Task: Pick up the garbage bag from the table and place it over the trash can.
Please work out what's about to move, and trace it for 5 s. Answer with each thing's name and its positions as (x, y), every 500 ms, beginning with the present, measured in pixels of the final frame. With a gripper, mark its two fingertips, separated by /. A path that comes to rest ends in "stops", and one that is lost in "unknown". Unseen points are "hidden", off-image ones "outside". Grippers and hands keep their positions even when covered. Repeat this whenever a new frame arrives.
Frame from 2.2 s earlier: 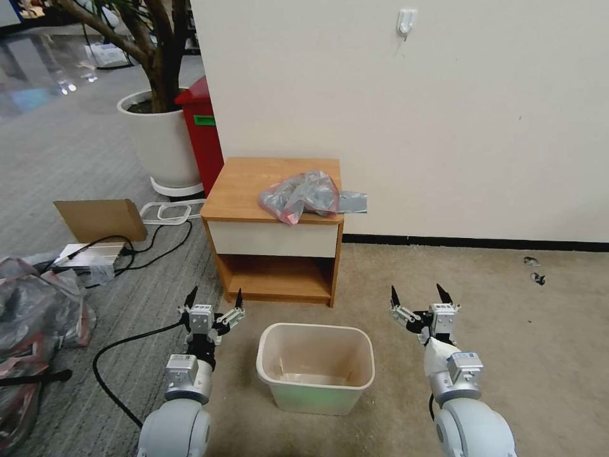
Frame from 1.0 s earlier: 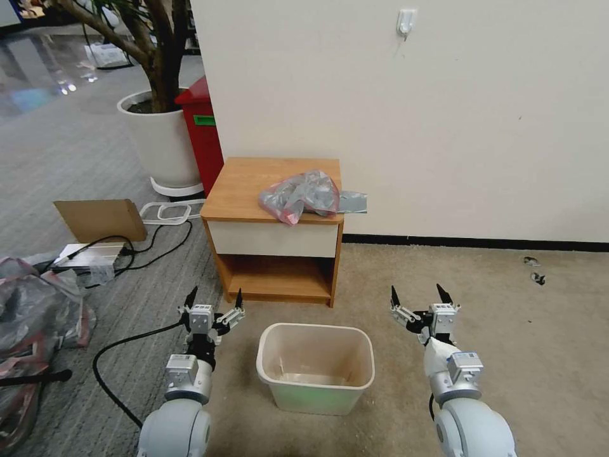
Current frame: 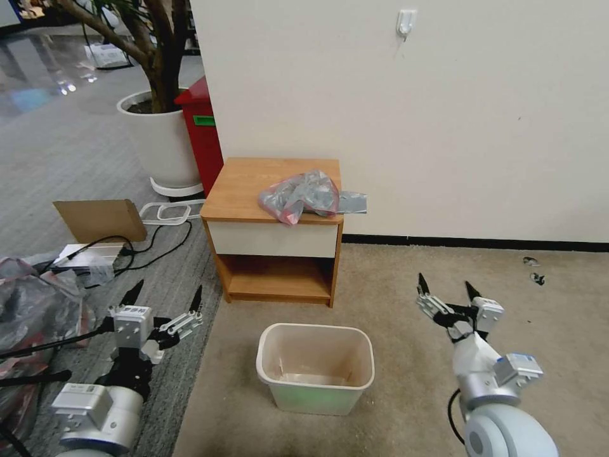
gray garbage bag with pink edge: (307, 197) (307, 197) (307, 197) (307, 197) (307, 197) (294, 218) (281, 275) (281, 344) (286, 357) (283, 361) (278, 363)
robot's left gripper: (144, 284)/(201, 288) (129, 292)/(188, 294) (118, 304)/(179, 303) (119, 310)/(180, 310) (120, 311)/(181, 311) (123, 307)/(184, 308) (124, 294)/(185, 298) (126, 290)/(187, 293) (130, 291)/(190, 294) (133, 286)/(192, 290) (145, 286)/(202, 291)
robot's right gripper: (468, 284)/(422, 276) (401, 246)/(382, 226) (363, 227)/(355, 200) (360, 218)/(353, 195) (357, 203)/(355, 196) (353, 201)/(353, 201) (317, 257)/(317, 257) (327, 314)/(327, 314) (340, 329)/(340, 329) (349, 343)/(340, 339) (373, 344)/(346, 332)

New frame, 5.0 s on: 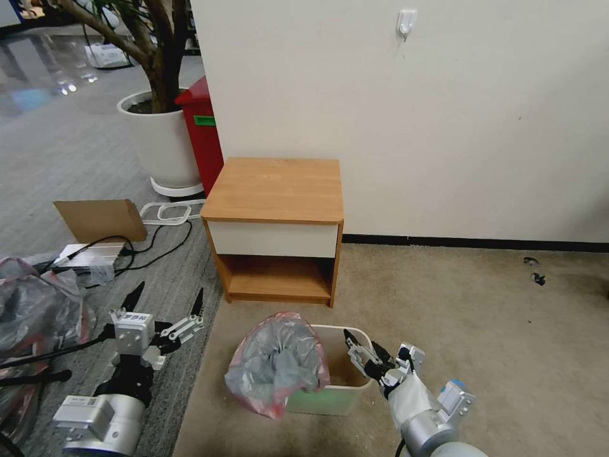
gray garbage bag with pink edge: (278, 363) (280, 362) (282, 361) (287, 359) (290, 358) (291, 354) (288, 343) (284, 333) (285, 328) stops
pale green plastic trash can: (315, 368) (315, 368) (315, 368) (315, 368) (315, 368) (314, 366) (311, 356) (308, 346) (309, 340) (311, 337) (312, 336)
robot's left gripper: (145, 286)/(202, 291) (189, 311)/(239, 323) (212, 339)/(255, 349) (236, 332)/(267, 342) (240, 331)/(270, 342) (253, 340)/(272, 346) (261, 344)/(266, 345) (257, 311)/(260, 312) (259, 303)/(263, 304) (260, 301)/(263, 302) (262, 299)/(265, 300)
robot's right gripper: (373, 344)/(346, 332) (379, 331)/(347, 316) (394, 328)/(362, 311) (397, 329)/(366, 311) (396, 333)/(365, 315) (398, 334)/(366, 316) (397, 326)/(364, 310) (340, 350)/(306, 339) (328, 360)/(309, 326) (318, 359)/(307, 318) (311, 358)/(302, 317)

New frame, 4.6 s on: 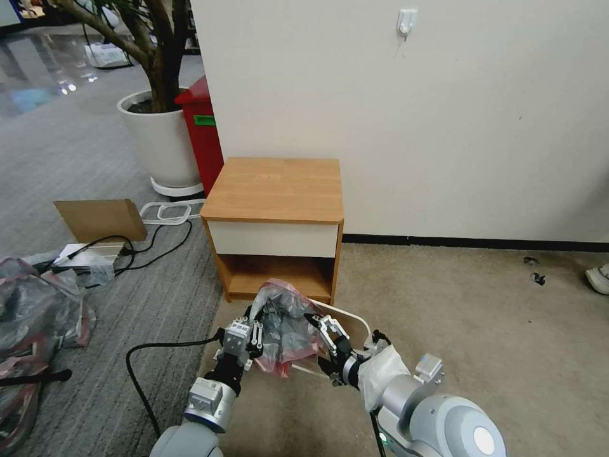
gray garbage bag with pink edge: (287, 325) (287, 324) (287, 321) (288, 320) (291, 315) (297, 304) (299, 297) (299, 295) (300, 295) stops
pale green plastic trash can: (311, 337) (312, 336) (312, 334) (309, 333) (305, 328) (300, 316) (296, 304) (295, 300) (296, 299) stops
robot's left gripper: (260, 301)/(264, 302) (262, 298)/(266, 299) (262, 296)/(265, 297) (262, 296)/(265, 297) (254, 298)/(258, 299) (249, 298)/(253, 298) (241, 291)/(244, 291) (241, 286)/(244, 286) (239, 287)/(242, 287) (246, 286)/(249, 286) (246, 285)/(249, 284)
robot's right gripper: (315, 358)/(305, 317) (311, 357)/(301, 316) (303, 350)/(295, 325) (301, 335)/(300, 332) (319, 320)/(319, 320) (342, 298)/(342, 298) (349, 303)/(346, 302) (381, 303)/(359, 293) (366, 258)/(332, 259) (357, 270)/(332, 271) (351, 270)/(343, 270)

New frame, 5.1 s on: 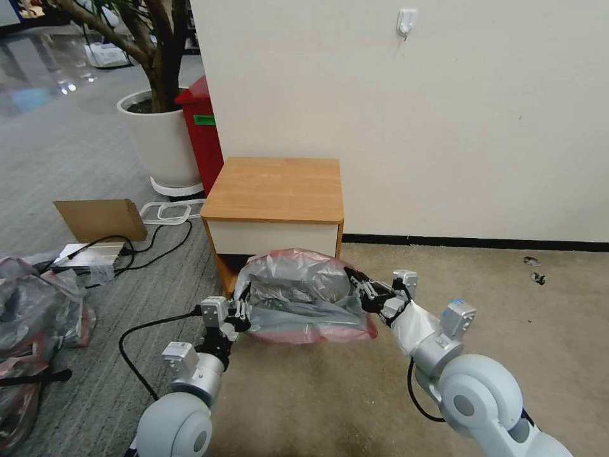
gray garbage bag with pink edge: (304, 298) (308, 298) (313, 299) (316, 301) (309, 294) (308, 289) (304, 283) (308, 279) (310, 277) stops
pale green plastic trash can: (300, 303) (304, 306) (311, 309) (316, 307) (313, 301) (311, 298) (307, 291) (310, 286) (313, 285) stops
robot's left gripper: (246, 284)/(250, 284) (250, 287)/(253, 287) (255, 287)/(258, 287) (262, 287)/(264, 286) (256, 286)/(258, 285) (254, 286)/(257, 285) (248, 282)/(251, 281) (253, 278)/(255, 276) (256, 276)/(258, 275) stops
robot's right gripper: (349, 270)/(346, 270) (356, 249)/(356, 249) (360, 267)/(360, 267) (362, 275)/(362, 276) (361, 274)/(361, 274) (385, 259)/(371, 255) (403, 275)/(390, 245) (390, 284)/(383, 249) (380, 268)/(376, 249) (379, 259)/(379, 258) (386, 258)/(386, 258)

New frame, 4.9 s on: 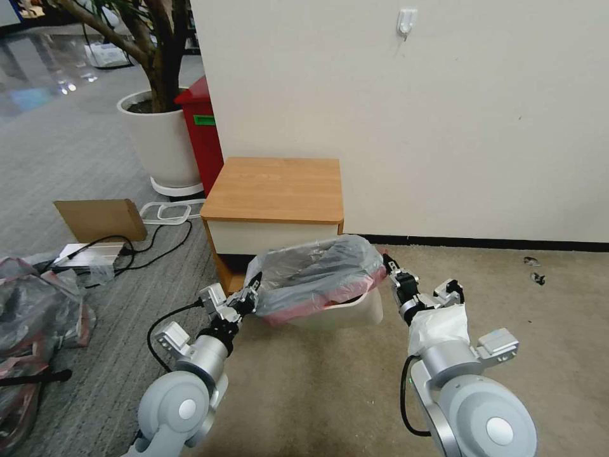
gray garbage bag with pink edge: (314, 278) (313, 277) (312, 284) (300, 289) (291, 293) (294, 298) (292, 290) (283, 280) (285, 304) stops
pale green plastic trash can: (316, 285) (312, 281) (312, 284) (300, 291) (291, 296) (295, 298) (293, 294) (285, 285) (286, 306) stops
robot's left gripper: (259, 276)/(261, 275) (255, 272)/(257, 271) (256, 275)/(258, 274) (239, 287)/(242, 285) (239, 285)/(241, 283) (243, 284)/(245, 282) (242, 283)/(244, 281) (232, 275)/(234, 273) (235, 285)/(238, 285) (238, 286)/(241, 286) (239, 281)/(242, 281)
robot's right gripper: (384, 257)/(384, 257) (386, 274)/(386, 274) (383, 273)/(383, 273) (370, 281)/(370, 281) (354, 292)/(354, 292) (356, 299)/(355, 298) (365, 295)/(361, 294) (385, 293)/(366, 285) (357, 227)/(321, 242) (273, 276)/(264, 290) (268, 297)/(268, 297)

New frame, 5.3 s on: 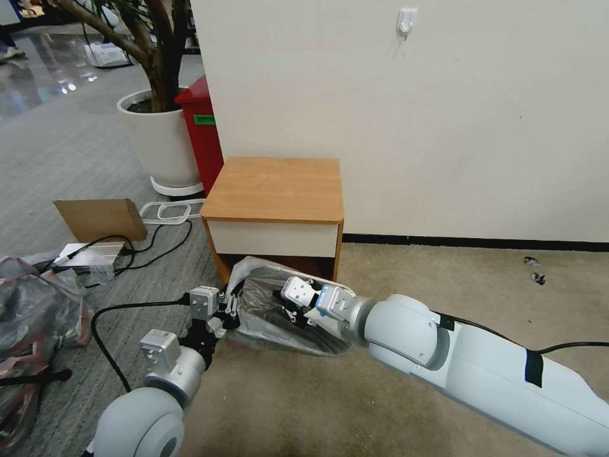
gray garbage bag with pink edge: (288, 307) (292, 311) (296, 311) (300, 309) (301, 308) (303, 308) (308, 311) (308, 313) (302, 313) (302, 316) (300, 329)
pale green plastic trash can: (289, 308) (293, 313) (296, 313) (300, 310) (301, 309) (303, 309) (308, 312) (308, 314) (303, 315) (303, 317) (300, 329)
robot's left gripper: (240, 280)/(243, 280) (244, 276)/(247, 277) (247, 270)/(250, 271) (253, 268)/(257, 269) (255, 267)/(258, 268) (258, 266)/(261, 267) (262, 268)/(265, 269) (260, 272)/(264, 273) (255, 277)/(258, 278) (253, 284)/(256, 284) (246, 303)/(248, 302)
robot's right gripper: (274, 294)/(274, 294) (278, 296)/(278, 296) (280, 297)/(280, 297) (283, 293)/(283, 293) (284, 294)/(284, 294) (284, 295)/(284, 295) (284, 296)/(284, 296) (282, 299)/(282, 299) (279, 301)/(279, 302) (288, 303)/(287, 303) (315, 284)/(315, 284)

